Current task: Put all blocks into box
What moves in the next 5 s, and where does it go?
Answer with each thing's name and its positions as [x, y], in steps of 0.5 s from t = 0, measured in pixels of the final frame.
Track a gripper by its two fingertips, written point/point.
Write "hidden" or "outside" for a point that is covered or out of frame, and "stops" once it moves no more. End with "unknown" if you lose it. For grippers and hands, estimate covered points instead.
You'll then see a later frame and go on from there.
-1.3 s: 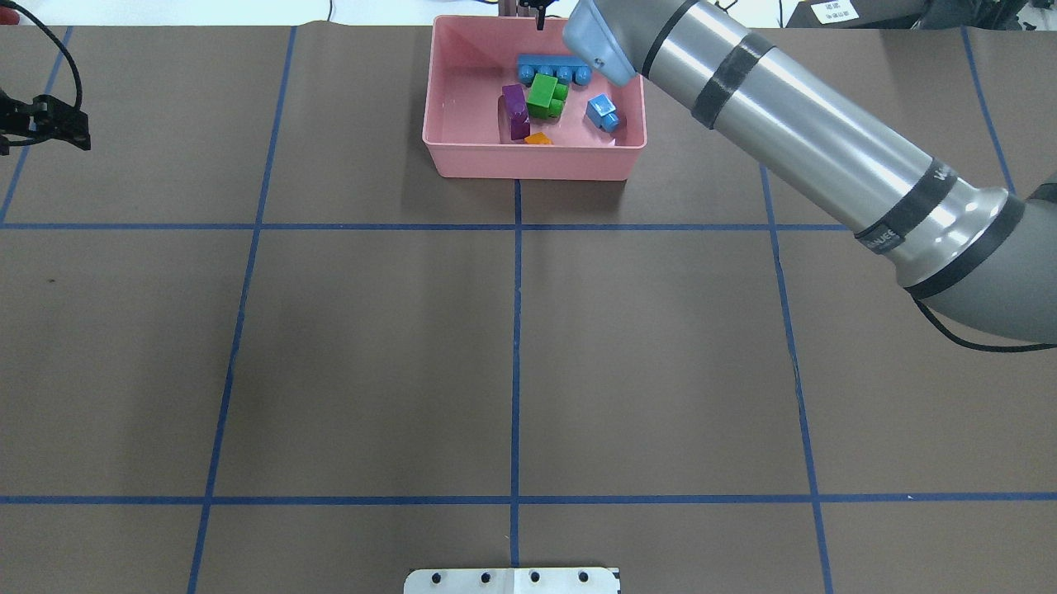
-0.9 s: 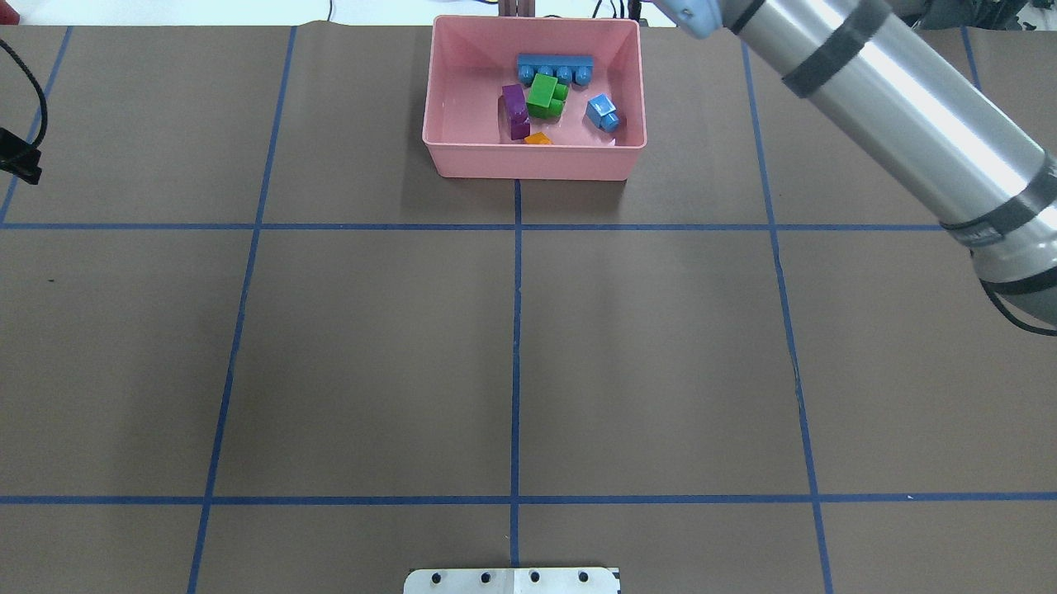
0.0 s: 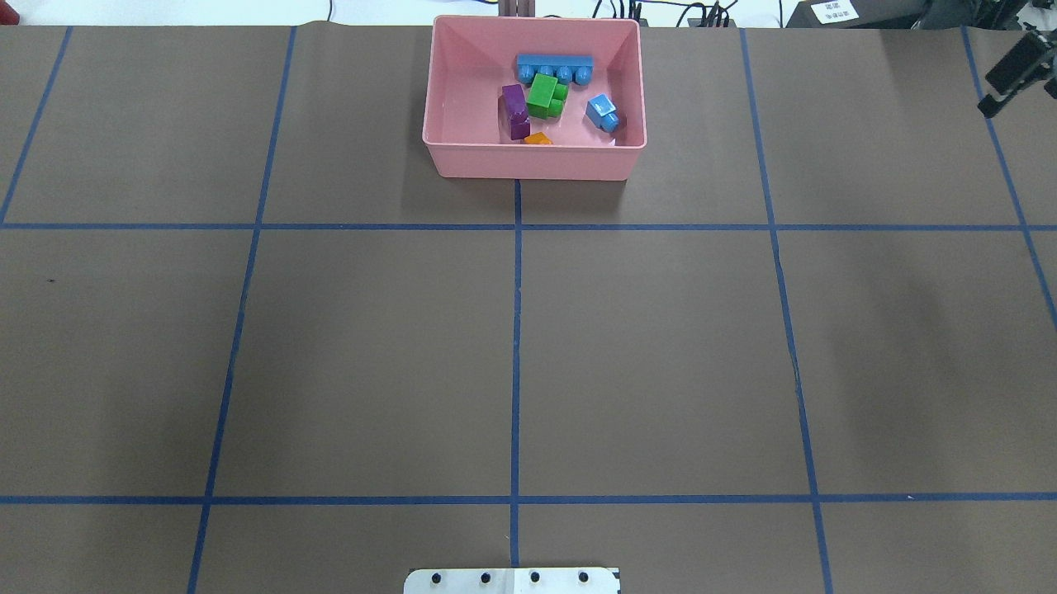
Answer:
robot's right gripper: [972, 115]/[1032, 100] outside outside outside outside outside outside outside outside stops

